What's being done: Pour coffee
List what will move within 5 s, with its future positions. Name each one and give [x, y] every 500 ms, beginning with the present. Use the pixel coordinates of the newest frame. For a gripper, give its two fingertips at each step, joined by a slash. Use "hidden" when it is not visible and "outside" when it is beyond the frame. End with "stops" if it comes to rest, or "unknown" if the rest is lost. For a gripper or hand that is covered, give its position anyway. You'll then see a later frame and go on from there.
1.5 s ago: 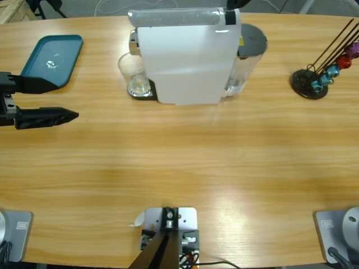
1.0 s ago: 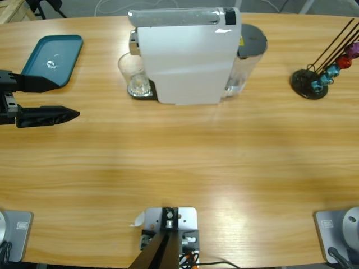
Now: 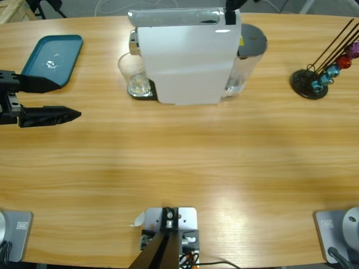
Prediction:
left gripper: [82, 114]/[62, 87] [82, 115]/[62, 88] [82, 115]/[63, 88] [82, 116]/[63, 89] [82, 117]/[63, 90] [83, 117]/[63, 90] [84, 117]/[65, 90] [86, 118]/[66, 91] [87, 118]/[67, 92] stops
right gripper: [227, 13]/[255, 2] [226, 14]/[255, 5] [226, 16]/[254, 8] [226, 17]/[254, 10] outside [254, 4]/[281, 0] [232, 6]/[257, 0] [232, 7]/[256, 0] [231, 8]/[256, 0] [230, 9]/[255, 0] [228, 10]/[254, 0]

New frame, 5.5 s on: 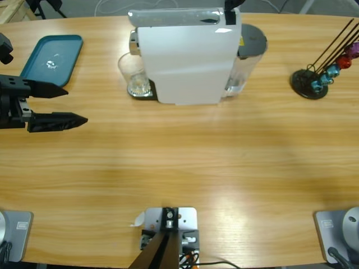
left gripper: [88, 120]/[69, 93] [88, 119]/[69, 92] [87, 118]/[68, 91] [88, 118]/[68, 90] [87, 118]/[67, 90] [58, 126]/[39, 91] [60, 130]/[41, 100] [60, 128]/[40, 101] stops
right gripper: [225, 11]/[252, 0] outside outside [224, 29]/[257, 7] [232, 50]/[266, 25] [247, 101]/[280, 72] [268, 128]/[296, 96] [270, 129]/[298, 99] [270, 126]/[297, 96] stops

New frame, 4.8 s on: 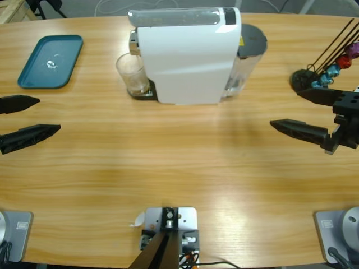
left gripper: [61, 127]/[40, 100] [62, 126]/[42, 100] [63, 128]/[44, 101] [66, 129]/[47, 103] [67, 129]/[47, 103] [77, 122]/[58, 97] [101, 102]/[84, 82] [122, 83]/[107, 69] [130, 76]/[115, 62] [141, 75]/[126, 62] [146, 75]/[133, 64]
right gripper: [270, 123]/[297, 94] [266, 124]/[293, 96] [265, 124]/[293, 96] [265, 124]/[293, 96] [265, 124]/[293, 96] [265, 124]/[292, 97] [264, 125]/[291, 97] [263, 126]/[290, 98] [261, 127]/[288, 99] [260, 127]/[287, 100] [259, 128]/[286, 101]

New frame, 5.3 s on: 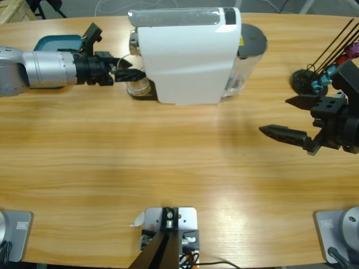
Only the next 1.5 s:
clear glass cup: [135, 75] [60, 58] [35, 59] [39, 64]
left gripper: [146, 75]/[133, 65] [71, 51]/[60, 48] [44, 50]/[34, 48] [40, 54]/[29, 52]

